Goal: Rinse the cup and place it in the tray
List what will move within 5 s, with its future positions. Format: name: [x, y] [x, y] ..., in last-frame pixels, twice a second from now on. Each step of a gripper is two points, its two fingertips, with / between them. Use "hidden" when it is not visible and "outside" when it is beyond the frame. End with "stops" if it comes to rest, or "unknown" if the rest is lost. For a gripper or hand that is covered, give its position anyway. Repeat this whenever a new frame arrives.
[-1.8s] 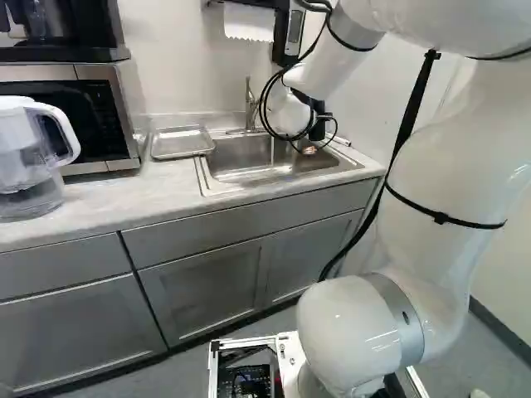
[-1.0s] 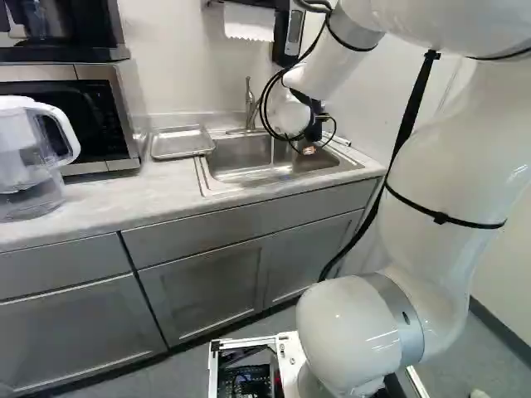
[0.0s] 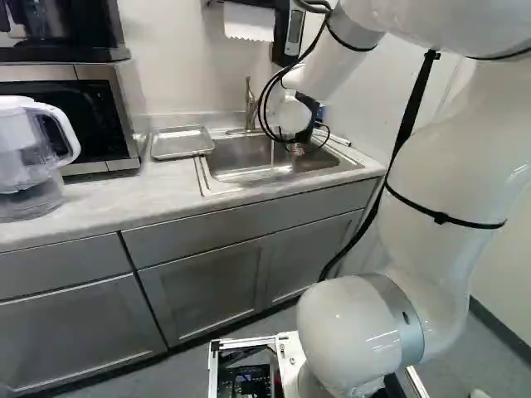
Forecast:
dark plastic cup: [305, 121] [300, 120] [293, 120] [289, 123] [287, 128] [285, 133] [279, 138] [273, 138] stops
robot gripper: [296, 114]/[316, 118] [292, 112]/[312, 119] [286, 112]/[305, 119] [281, 114]/[301, 121] [279, 121]/[299, 126] [276, 127]/[296, 131] [270, 133]/[290, 135] [263, 133]/[283, 134] stops

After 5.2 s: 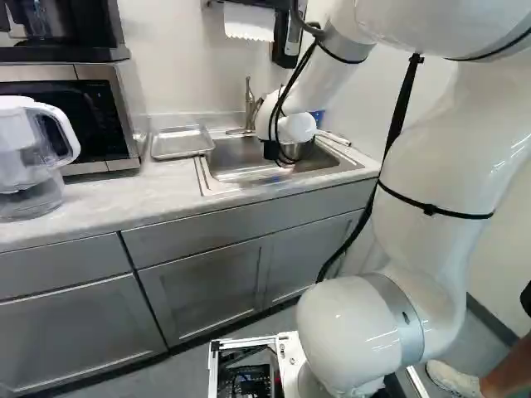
dark plastic cup: [271, 138] [271, 138] [271, 138] [271, 138] [271, 138] [271, 138] [270, 138] [261, 138] [253, 137] [243, 130] [241, 123]
robot gripper: [261, 133]/[281, 133] [261, 133]/[281, 133] [261, 133]/[281, 133] [261, 133]/[281, 133] [261, 133]/[281, 133] [261, 133]/[281, 133] [260, 133]/[280, 133] [251, 133]/[271, 133] [243, 132]/[263, 132] [233, 126]/[253, 125] [230, 118]/[251, 118]

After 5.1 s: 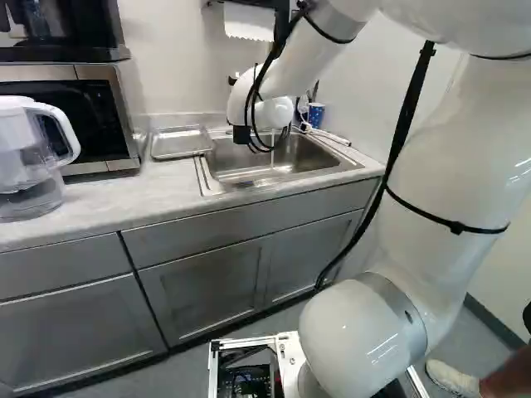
dark plastic cup: [241, 121] [236, 113] [226, 107] [223, 107] [221, 106] [222, 107] [224, 106] [225, 106] [225, 104] [226, 102] [227, 99]
robot gripper: [230, 117]/[251, 116] [226, 109]/[246, 108] [215, 104]/[236, 102] [212, 103]/[234, 102] [210, 103]/[232, 102] [212, 101]/[233, 104] [217, 98]/[234, 108] [221, 95]/[235, 110] [224, 92]/[232, 111] [227, 90]/[230, 111] [232, 90]/[227, 110]

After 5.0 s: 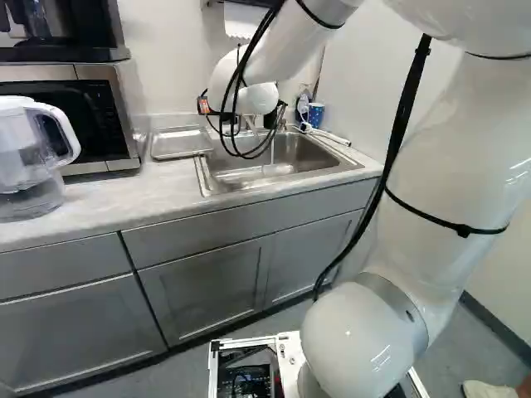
robot gripper: [232, 90]/[227, 110] [237, 90]/[225, 108] [238, 92]/[224, 107] [239, 92]/[223, 107] [238, 91]/[224, 107] [235, 90]/[226, 109] [231, 90]/[229, 111] [227, 91]/[231, 112] [223, 93]/[233, 111] [220, 95]/[235, 109] [215, 99]/[234, 107]

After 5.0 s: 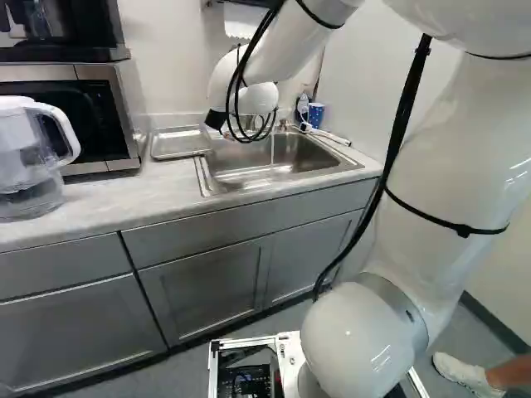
dark plastic cup: [223, 107] [221, 106] [217, 106] [206, 106] [195, 109] [188, 118] [187, 121] [186, 124] stops
robot gripper: [215, 99]/[234, 107] [211, 101]/[232, 104] [205, 103]/[227, 102] [195, 103]/[216, 101] [184, 108]/[205, 105] [177, 117]/[198, 114] [173, 119]/[201, 116] [170, 122]/[203, 118] [167, 122]/[205, 119] [166, 116]/[205, 113] [165, 110]/[205, 107]

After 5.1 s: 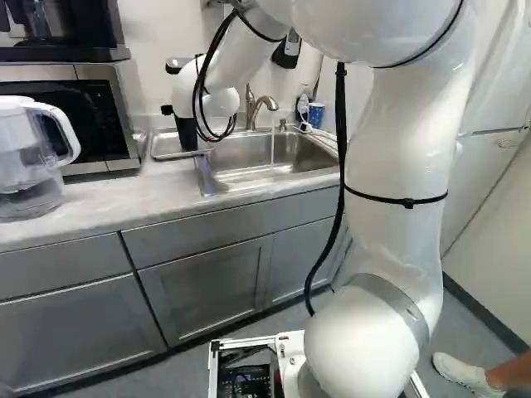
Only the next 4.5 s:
robot gripper: [165, 109]/[205, 106] [163, 101]/[204, 99] [164, 91]/[205, 89] [171, 82]/[212, 80] [186, 75]/[227, 75] [198, 66]/[240, 66] [209, 61]/[250, 62] [215, 62]/[254, 63] [213, 63]/[252, 64] [213, 65]/[251, 66]

